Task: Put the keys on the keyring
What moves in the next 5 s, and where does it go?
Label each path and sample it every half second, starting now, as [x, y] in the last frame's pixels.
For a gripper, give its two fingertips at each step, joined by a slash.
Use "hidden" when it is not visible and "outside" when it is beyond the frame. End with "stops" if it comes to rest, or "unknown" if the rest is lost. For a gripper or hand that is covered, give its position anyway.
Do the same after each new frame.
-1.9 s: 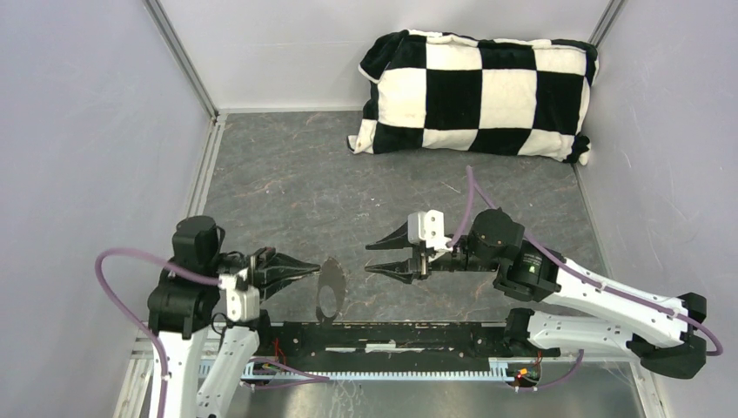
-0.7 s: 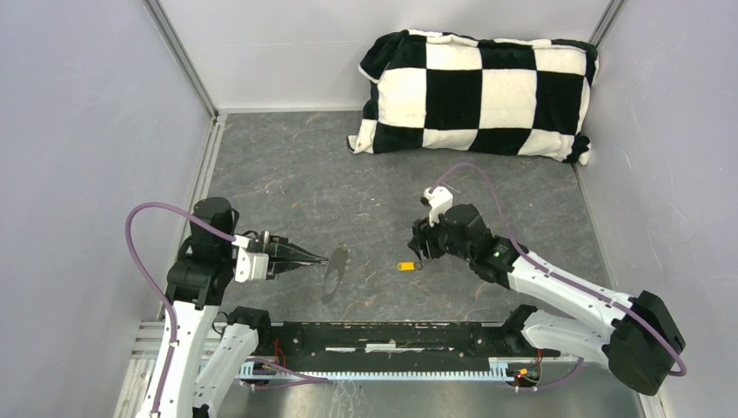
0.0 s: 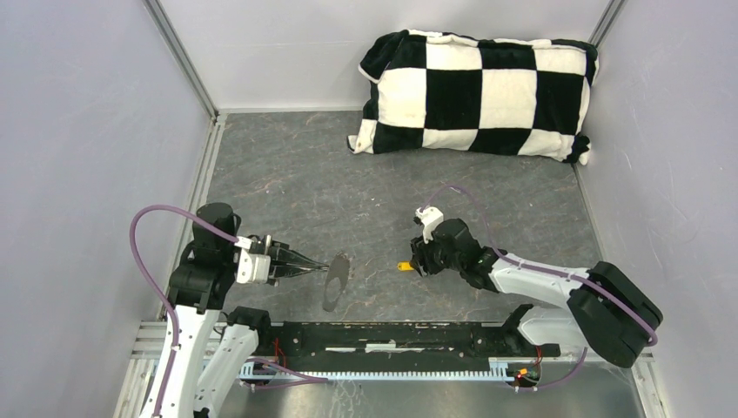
key with yellow tag: [408, 266] [408, 266] [407, 270] [405, 273] [405, 275] [405, 274] [404, 258] [386, 243] [356, 257] [344, 262] [342, 262]
robot's right gripper: [411, 262]/[422, 255] [411, 262]/[418, 257] [411, 260]/[411, 260] [408, 263]/[409, 262] [408, 267]/[411, 265] [409, 266]/[410, 266] [406, 261]/[406, 261] [391, 234]/[391, 234] [361, 249]/[361, 249] [350, 259]/[350, 259] [345, 258]/[345, 258]

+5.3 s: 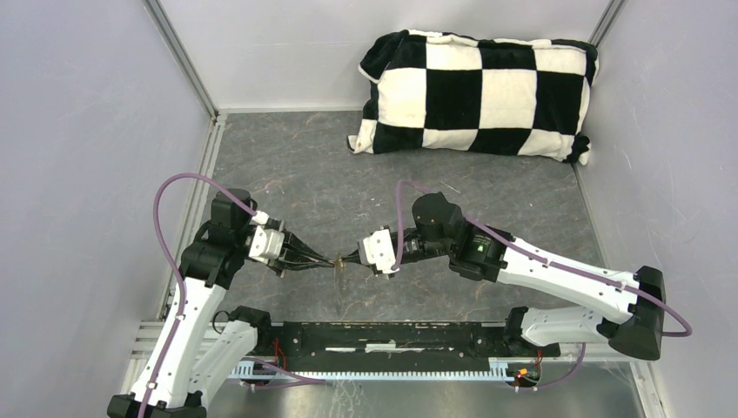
robot's right gripper: [342, 260]/[342, 260] [341, 262]/[341, 262] [341, 264]/[341, 264] [344, 260]/[344, 260] [341, 258]/[341, 258] [341, 259]/[341, 259] [340, 261]/[340, 261] [340, 261]/[340, 261] [339, 260]/[339, 260] [333, 258]/[333, 258] [326, 256]/[326, 256]

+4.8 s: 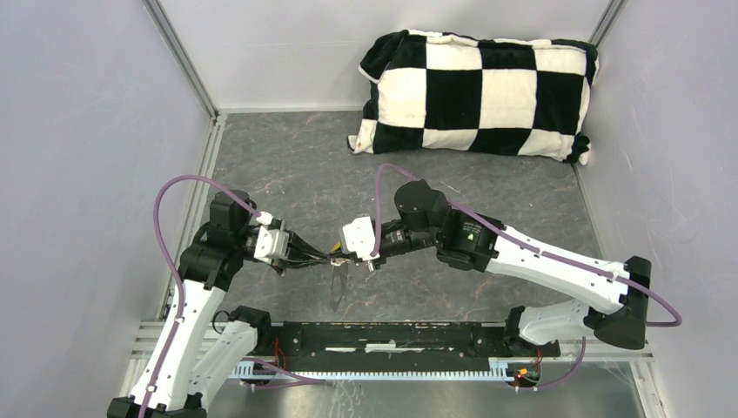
metal keyring plate: [339, 284] [336, 285] [336, 285] [336, 283] [334, 281] [331, 281] [329, 276] stops
key with yellow tag: [337, 251] [338, 259] [338, 256] [337, 253] [334, 251] [333, 249] [330, 243] stops
robot's left gripper: [334, 261]/[334, 261] [332, 265]/[332, 265] [332, 267]/[332, 267] [332, 261]/[332, 261] [330, 257]/[330, 257] [326, 259]/[326, 259] [324, 249]/[324, 249] stops
robot's right gripper: [330, 256]/[330, 256] [322, 256]/[322, 256] [319, 255]/[318, 253] [318, 247]/[315, 240] [305, 210]/[302, 194] [341, 213]/[338, 191] [333, 257]/[330, 239] [328, 253]/[326, 239] [326, 254]/[324, 234] [340, 253]/[338, 235] [332, 262]/[330, 244]

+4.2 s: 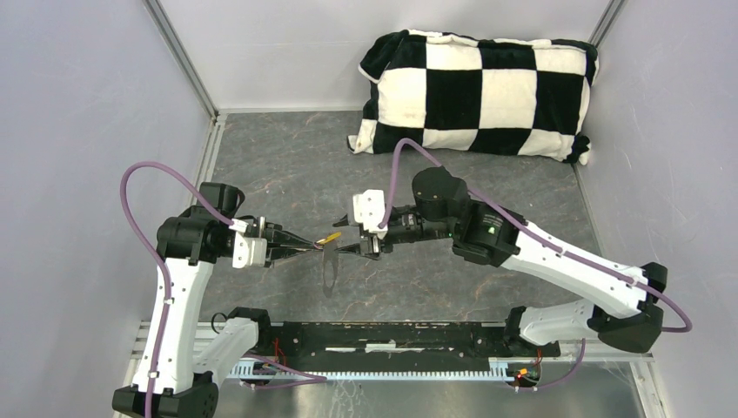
metal keyring plate: [330, 269] [329, 269] [329, 270] [328, 271] [327, 276] [329, 276] [347, 272] [343, 287] [340, 295] stops
key with yellow tag: [329, 239] [327, 240] [325, 241] [322, 242] [320, 245] [322, 244] [339, 243] [331, 259] [328, 268] [332, 268] [332, 274]
robot's left gripper: [323, 248]/[323, 248] [323, 249]/[323, 249] [323, 249]/[323, 249] [323, 249]/[323, 249] [323, 250]/[323, 250] [322, 249]/[322, 251] [317, 256]/[317, 269] [320, 238]/[321, 256] [326, 257]/[325, 273] [332, 277]/[331, 279] [329, 269]/[328, 273]
robot's right gripper: [335, 249]/[333, 227] [338, 259]/[336, 242] [329, 261]/[327, 244] [324, 256]/[322, 245] [321, 251]/[321, 250] [321, 250]/[321, 250] [341, 248]/[341, 248] [335, 274]/[335, 274] [331, 271]/[331, 271] [335, 275]/[335, 275] [334, 269]/[334, 269]

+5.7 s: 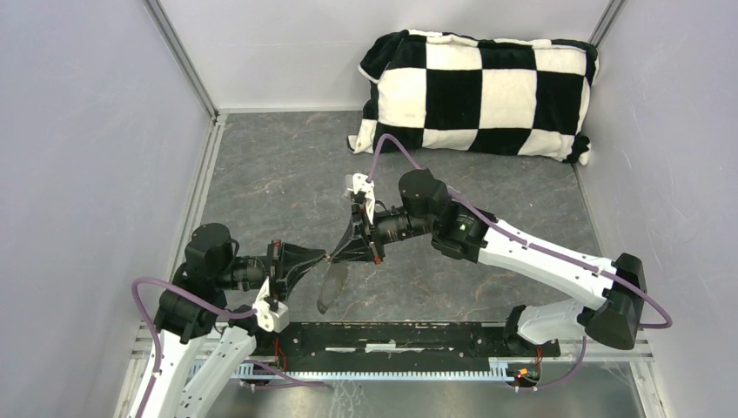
metal keyring plate: [332, 285] [337, 280] [341, 275] [340, 272] [344, 276] [344, 279] [342, 274] [342, 267] [344, 270] [343, 272] [332, 283]
robot's left gripper: [326, 255]/[326, 255] [326, 253]/[326, 259] [331, 236]/[331, 252] [337, 243]/[336, 256] [337, 250]/[337, 253] [338, 252]/[338, 252] [337, 250]/[337, 250] [336, 247]/[336, 247] [335, 246]/[335, 246] [334, 244]/[334, 252] [333, 250]/[333, 256]
robot's right gripper: [331, 257]/[331, 257] [335, 247]/[335, 247] [343, 245]/[343, 245] [342, 246]/[342, 246] [340, 249]/[340, 249] [340, 251]/[340, 251] [342, 242]/[342, 220] [334, 247]/[333, 230] [334, 246]/[334, 241] [338, 243]/[338, 243] [336, 258]/[336, 258]

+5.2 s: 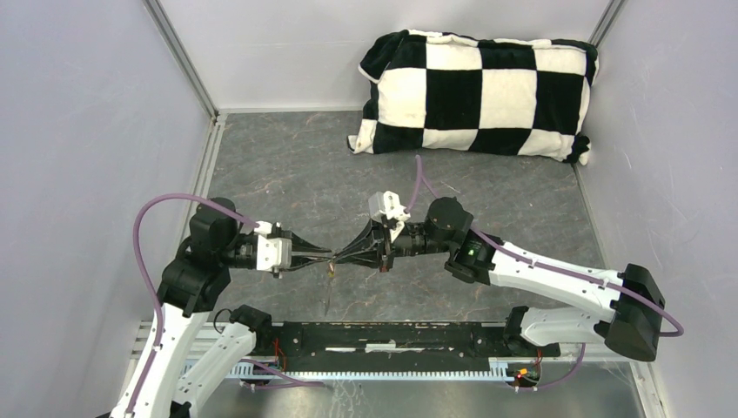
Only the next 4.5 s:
metal keyring plate: [327, 288] [349, 280] [345, 276] [342, 272] [337, 280] [344, 277] [339, 271] [335, 280] [337, 281] [339, 284]
robot's right gripper: [334, 257]/[334, 257] [338, 250]/[338, 250] [342, 248]/[342, 248] [336, 245]/[336, 245] [332, 249]/[332, 249] [332, 249]/[332, 249] [332, 243]/[332, 243] [332, 250]/[332, 250] [332, 252]/[332, 252] [328, 249]/[327, 228]

